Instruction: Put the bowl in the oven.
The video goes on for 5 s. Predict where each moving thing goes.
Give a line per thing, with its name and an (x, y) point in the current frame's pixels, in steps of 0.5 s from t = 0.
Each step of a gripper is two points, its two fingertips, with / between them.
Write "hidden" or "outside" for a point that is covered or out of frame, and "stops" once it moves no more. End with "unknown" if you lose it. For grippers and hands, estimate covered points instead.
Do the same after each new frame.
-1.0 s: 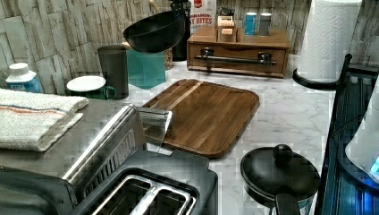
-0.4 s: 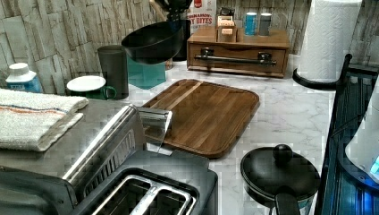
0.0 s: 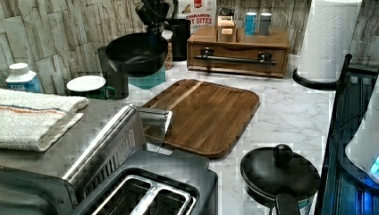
black bowl: (137, 54) (116, 79) (104, 94) hidden hidden hidden hidden hidden hidden hidden hidden
black robot gripper: (152, 43)/(156, 39) (129, 68)/(133, 64) (105, 89)/(110, 85) (80, 104)/(86, 101) (63, 120)/(69, 118) (69, 136)/(79, 135) (67, 124)/(92, 126) (70, 96)/(100, 102) (78, 88)/(106, 96) (76, 89)/(105, 96) (72, 93)/(102, 98)

